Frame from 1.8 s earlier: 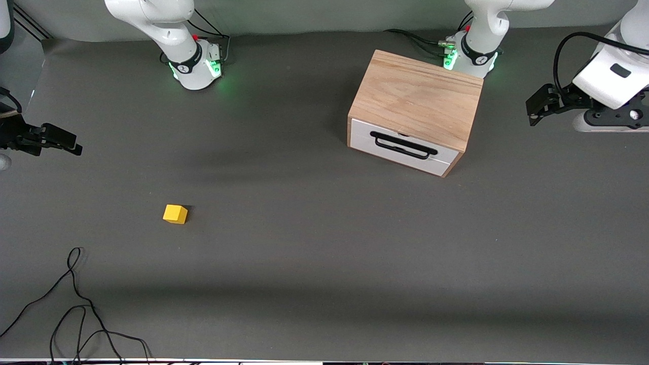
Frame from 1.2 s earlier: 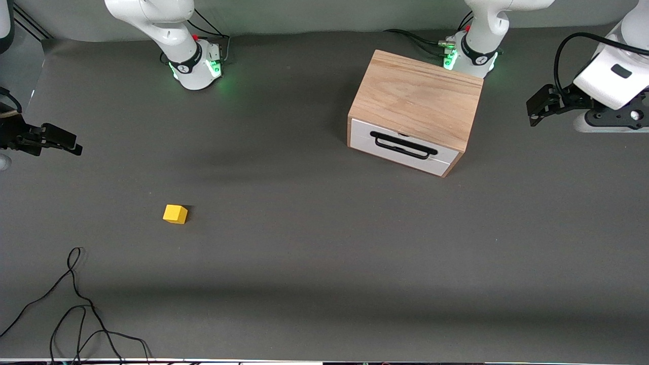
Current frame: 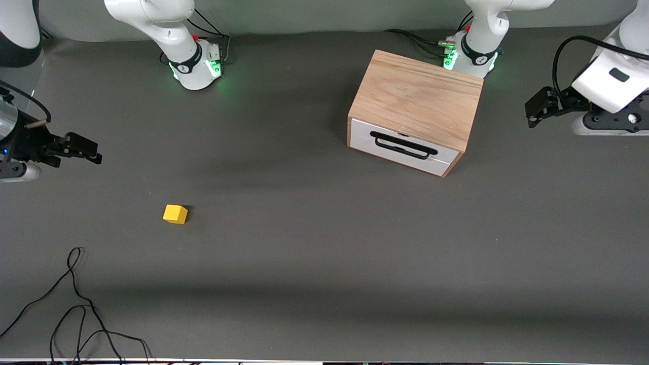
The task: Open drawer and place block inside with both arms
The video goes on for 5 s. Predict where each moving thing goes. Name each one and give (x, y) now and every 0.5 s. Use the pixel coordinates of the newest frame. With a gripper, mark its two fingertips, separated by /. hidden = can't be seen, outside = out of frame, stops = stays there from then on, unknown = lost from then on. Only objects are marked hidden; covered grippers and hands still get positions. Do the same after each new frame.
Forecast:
yellow block: (175, 214) (175, 214) (175, 214) (175, 214) (175, 214) (175, 214) (176, 214) (171, 216) (139, 196) (107, 176) (77, 157)
robot's left gripper: (531, 124)/(580, 124) (530, 140)/(578, 140) (489, 164)/(525, 149) (432, 170)/(455, 140) (416, 177)/(428, 146) (403, 175)/(415, 146) (397, 176)/(408, 149) (397, 174)/(408, 147) (396, 176)/(407, 150) (393, 187)/(404, 160) (399, 203)/(409, 175)
robot's right gripper: (61, 164)/(99, 161) (90, 194)/(125, 193) (132, 215)/(161, 214) (155, 217)/(181, 218) (163, 218)/(187, 219) (164, 218)/(188, 219) (170, 219)/(184, 220) (164, 223)/(179, 224) (118, 209)/(136, 210) (74, 177)/(95, 177) (70, 165)/(91, 165)

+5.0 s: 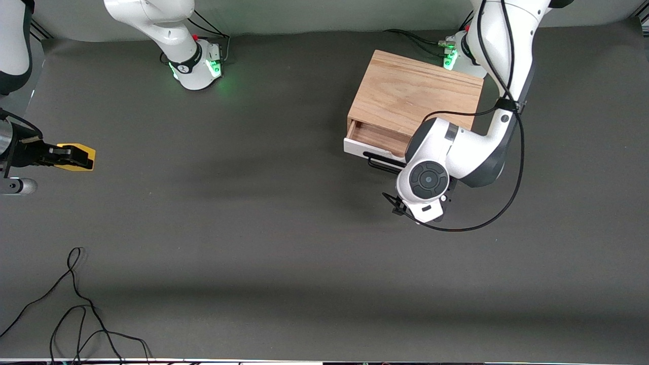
yellow block: (77, 157) (80, 154) (81, 155) (82, 157) (83, 158) (83, 158) (83, 158) (83, 158) (83, 158) (83, 158) (102, 156)
robot's left gripper: (399, 202)/(409, 175) (396, 212)/(408, 184) (398, 204)/(409, 177) (396, 202)/(407, 175) (394, 199)/(406, 172) (395, 195)/(407, 168) (396, 196)/(407, 169) (393, 203)/(404, 176) (390, 211)/(402, 183) (399, 226)/(414, 196) (458, 188)/(490, 163)

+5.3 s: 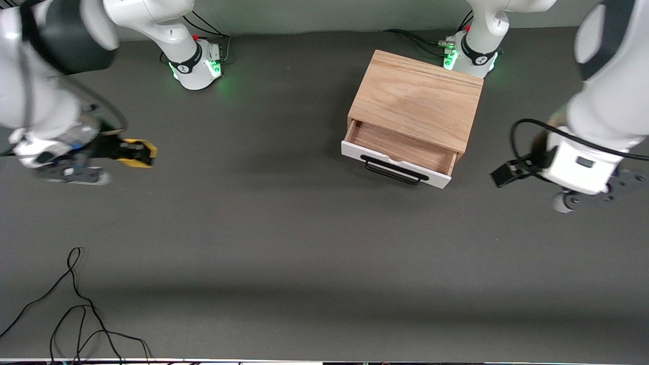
yellow block: (137, 153) (230, 139) hidden hidden hidden hidden hidden hidden hidden (372, 142) (372, 142)
robot's left gripper: (498, 183)/(539, 168) (517, 175)/(561, 167) (523, 172)/(569, 168) (543, 147)/(591, 149) (539, 133)/(588, 135) (538, 127)/(587, 130) (541, 122)/(589, 124) (528, 123)/(576, 126) stops
robot's right gripper: (128, 160)/(149, 162) (219, 139)/(239, 144) (304, 136)/(322, 143) (353, 135)/(370, 142) (361, 135)/(377, 142) (361, 137)/(376, 145) (362, 143)/(377, 150) (362, 144)/(378, 151) (359, 140)/(385, 152) (339, 129)/(368, 144) (221, 138)/(257, 149)

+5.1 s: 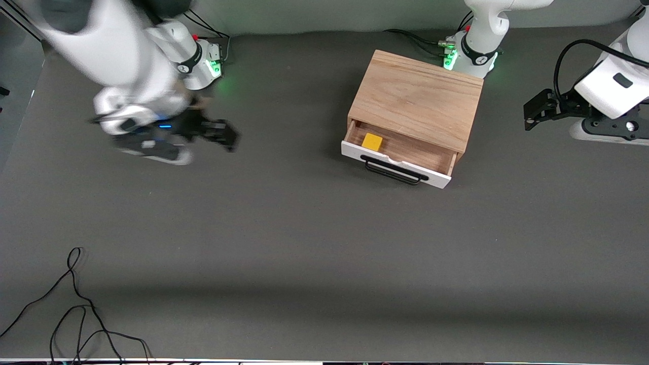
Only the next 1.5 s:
robot's right gripper: (191, 140)/(228, 149) (94, 146)/(132, 148) (39, 151)/(78, 153) (24, 150)/(63, 152)

